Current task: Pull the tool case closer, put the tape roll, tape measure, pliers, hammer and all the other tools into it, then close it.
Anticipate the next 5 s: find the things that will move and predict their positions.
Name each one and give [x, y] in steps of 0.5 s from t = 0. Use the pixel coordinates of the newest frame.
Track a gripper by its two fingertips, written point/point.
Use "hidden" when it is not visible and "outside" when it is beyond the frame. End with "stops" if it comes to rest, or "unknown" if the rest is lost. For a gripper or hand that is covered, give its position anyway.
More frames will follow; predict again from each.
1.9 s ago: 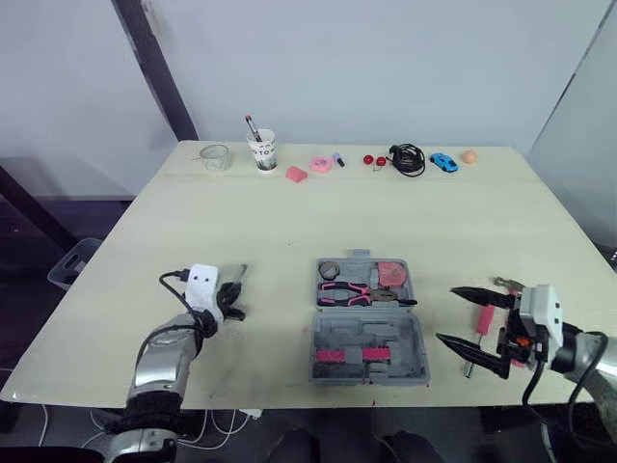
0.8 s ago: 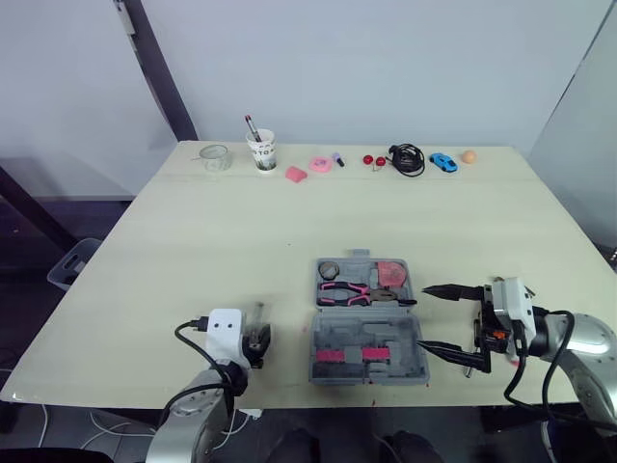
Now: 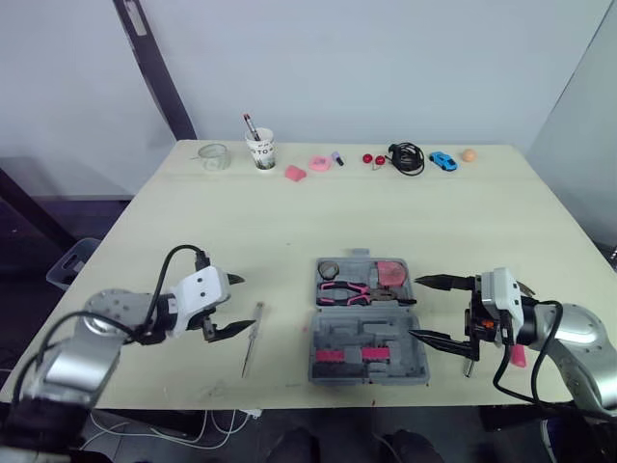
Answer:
clear voltage tester screwdriver: [253, 336] [253, 336] [253, 336] [253, 336] [256, 337] [253, 331] [245, 319] [253, 311] [256, 313] [259, 315] [262, 317]
left gripper: [245, 281]/[257, 320] [257, 292]/[231, 332] [273, 315]/[223, 331] [275, 320]/[230, 328] [267, 322]/[246, 325] [256, 319]/[247, 321] [253, 316]/[251, 323] [252, 306]/[259, 315] [249, 306]/[264, 317] [246, 309]/[269, 319] [246, 309]/[274, 319]

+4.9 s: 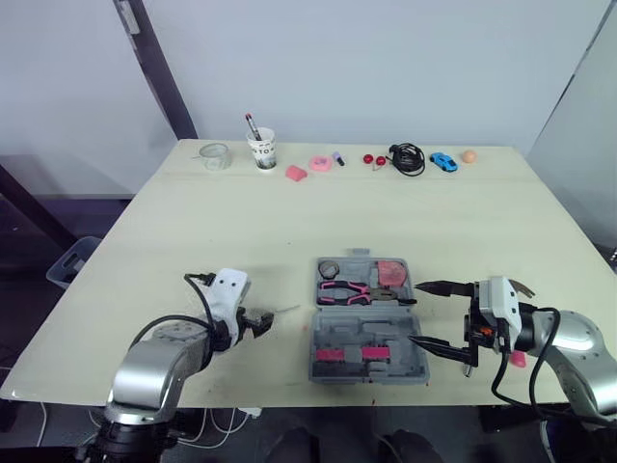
clear voltage tester screwdriver: [262, 317] [262, 317] [262, 318] [259, 323] [255, 312] [277, 304] [309, 309] [335, 314] [344, 314] [351, 316] [353, 317]
left gripper: [245, 309]/[274, 316] [252, 308]/[276, 328] [260, 310]/[277, 333] [263, 318]/[270, 328] [260, 307]/[264, 313] [285, 298]/[288, 305] [316, 304]/[318, 312] [337, 310]/[338, 319] [350, 311]/[351, 319] [358, 313]/[359, 320] [361, 313]/[362, 321]
right gripper: [415, 287]/[407, 337] [415, 285]/[407, 335] [415, 283]/[407, 333] [415, 284]/[407, 334] [413, 285]/[407, 336] [416, 283]/[409, 334] [421, 283]/[412, 332] [425, 284]/[415, 333] [431, 288]/[420, 336] [439, 293]/[428, 340] [444, 297]/[432, 344]

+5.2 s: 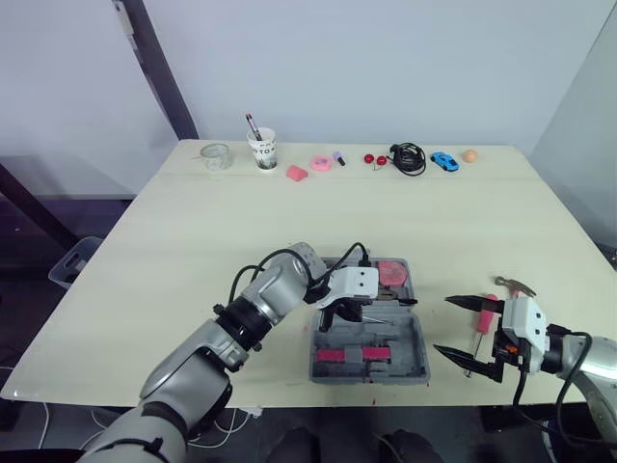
left gripper: [362, 313]/[362, 321] [362, 313]/[362, 321] [360, 311]/[359, 323] [364, 296]/[363, 314] [365, 300]/[365, 312] [359, 317]/[360, 322] [358, 319]/[359, 324] [325, 288]/[325, 291] [255, 300]/[274, 319] [235, 302]/[259, 325] [223, 300]/[249, 325]
right gripper: [444, 299]/[433, 345] [444, 298]/[433, 344] [444, 297]/[433, 344] [442, 291]/[429, 338] [441, 291]/[428, 337] [445, 297]/[433, 342] [446, 299]/[433, 343] [469, 292]/[448, 329] [539, 314]/[505, 339] [562, 325]/[525, 344] [577, 333]/[537, 346]

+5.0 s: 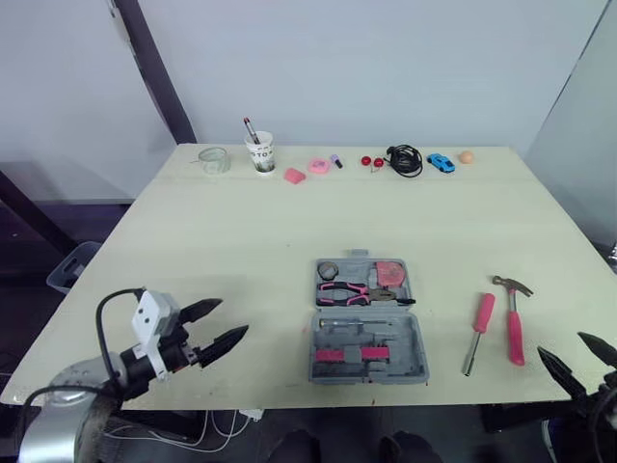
pink-handled hammer: [515, 320] [515, 320] [512, 319] [507, 317] [506, 316] [507, 315] [515, 335] [504, 337] [493, 339] stops
pink-handled screwdriver: [480, 329] [480, 329] [477, 328] [473, 326] [473, 325] [474, 327] [474, 328] [470, 328] stops
left gripper: [223, 300]/[249, 325] [275, 276]/[292, 312] [314, 261]/[327, 307] [325, 254]/[337, 302] [327, 253]/[339, 301] [326, 252]/[338, 300] [330, 255]/[342, 304] [331, 257]/[343, 307] [333, 260]/[343, 310] [335, 262]/[343, 313] [333, 269]/[337, 320]
right gripper: [577, 333]/[537, 346] [550, 300]/[510, 305] [530, 291]/[499, 290] [523, 294]/[495, 291] [516, 290]/[485, 288] [506, 293]/[496, 294] [512, 307]/[501, 309] [500, 308]/[489, 310] [488, 309]/[477, 312] [492, 309]/[474, 313] [510, 301]/[483, 309]

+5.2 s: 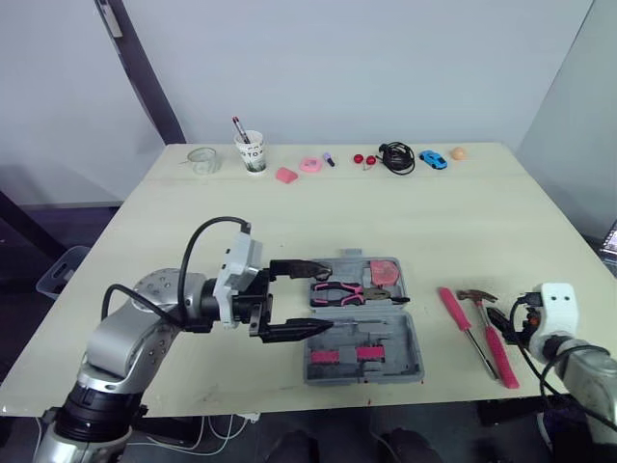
pink-handled hammer: [493, 338] [493, 338] [493, 337] [493, 337] [493, 337] [493, 328] [494, 317] [495, 306] [492, 304] [487, 308] [486, 310]
pink-handled screwdriver: [466, 328] [466, 328] [465, 328] [465, 327] [465, 327] [458, 324] [450, 321] [442, 317] stops
left gripper: [333, 271]/[335, 323] [322, 268]/[324, 322] [317, 270]/[321, 325] [318, 274]/[322, 329] [318, 278]/[323, 334] [322, 277]/[326, 333] [326, 274]/[329, 332] [331, 272]/[333, 330] [333, 271]/[334, 328] [334, 270]/[334, 327] [333, 275]/[332, 333]
right gripper: [518, 298]/[486, 308] [509, 292]/[497, 326] [497, 290]/[499, 331] [483, 292]/[496, 327] [469, 294]/[492, 323] [480, 303]/[496, 325] [498, 315]/[500, 328] [515, 326]/[505, 332] [504, 325]/[495, 331] [501, 321]/[479, 332] [509, 313]/[483, 319]

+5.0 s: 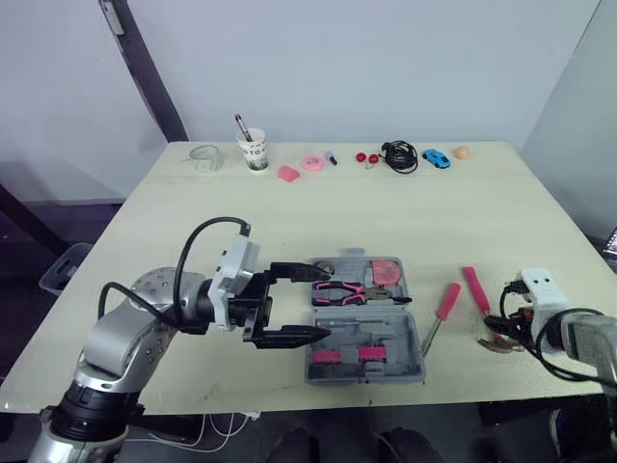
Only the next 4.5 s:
pink-handled hammer: [486, 310] [485, 309] [485, 309] [489, 302] [469, 295] [419, 305] [393, 321] [367, 336] [361, 340] [361, 340]
left gripper: [333, 275]/[332, 333] [332, 273]/[331, 332] [331, 272]/[331, 332] [329, 272]/[329, 331] [317, 273]/[314, 330] [296, 280]/[290, 334] [281, 292]/[274, 346] [266, 303]/[257, 357] [267, 307]/[257, 362] [274, 306]/[264, 362]
right gripper: [509, 313]/[483, 319] [503, 314]/[482, 318] [496, 314]/[482, 317] [496, 306]/[488, 309] [478, 297]/[472, 302] [431, 304]/[428, 312] [405, 318]/[403, 325] [380, 331]/[379, 338] [373, 334]/[372, 341] [358, 329]/[362, 344]

